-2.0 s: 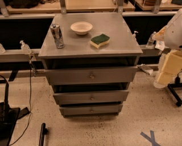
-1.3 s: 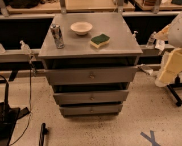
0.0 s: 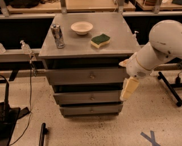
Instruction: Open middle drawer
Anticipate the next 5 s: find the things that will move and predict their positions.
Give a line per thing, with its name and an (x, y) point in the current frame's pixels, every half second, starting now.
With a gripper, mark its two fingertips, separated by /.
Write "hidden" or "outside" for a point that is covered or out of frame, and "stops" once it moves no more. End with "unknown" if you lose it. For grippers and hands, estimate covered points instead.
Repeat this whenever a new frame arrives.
robot gripper: (119, 64)/(122, 100) (110, 66)/(116, 100) (102, 71)/(107, 103) (100, 77)/(104, 107) (100, 78)/(103, 108) (101, 81)/(103, 110) (103, 88)/(105, 116) (103, 90)/(104, 117) (103, 90)/(103, 116) (101, 88)/(101, 112) (99, 87)/(98, 109)

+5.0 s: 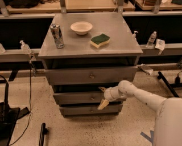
gray drawer with knob: (91, 96) (91, 96) (91, 98) (91, 100) (91, 100) (92, 101) stops
robot gripper: (99, 87)/(98, 109) (97, 90)/(96, 105) (96, 94)/(96, 99) (96, 97)/(95, 102) (96, 97)/(95, 102) (95, 99)/(96, 103) (95, 100)/(95, 104) (92, 97)/(95, 114) (90, 99)/(97, 122) (91, 101)/(100, 127) (96, 98)/(103, 124)

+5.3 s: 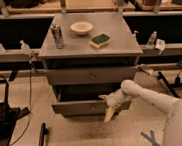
robot gripper: (99, 96)/(105, 122) (101, 97)/(107, 121) (102, 97)/(108, 122) (102, 101)/(111, 125) (102, 100)/(111, 124) (103, 95)/(110, 121) (104, 92)/(109, 115) (105, 91)/(106, 109) (104, 94)/(104, 103) (104, 93)/(104, 99) (103, 93)/(103, 98)

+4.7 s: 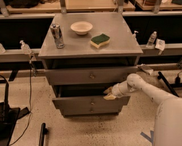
robot gripper: (104, 92)/(104, 98) (103, 93)/(103, 98) (103, 93)/(103, 99) (103, 93)/(103, 99) (103, 93)/(103, 98) (102, 93)/(102, 96) (102, 93)/(102, 95) (102, 93)/(102, 95) (102, 93)/(102, 95) (101, 95)/(101, 96) (101, 96)/(101, 98)

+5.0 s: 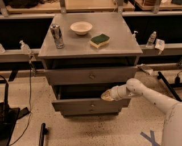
robot gripper: (101, 96)/(101, 98) (101, 101)/(101, 102) (101, 105)/(102, 107) (101, 104)/(101, 105) (101, 100)/(101, 102) (101, 97)/(101, 99) (101, 94)/(101, 96) (101, 95)/(101, 96) (100, 95)/(101, 97) (100, 98)/(101, 99) (101, 100)/(101, 102)

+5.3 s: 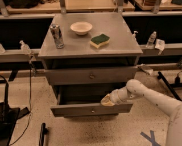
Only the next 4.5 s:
robot gripper: (101, 102)/(101, 104) (100, 100)/(101, 102) (99, 98)/(100, 100) (98, 98)/(99, 100) (97, 99)/(98, 101) (97, 101)/(97, 102) (96, 102)/(97, 104) (96, 103)/(96, 105) stops

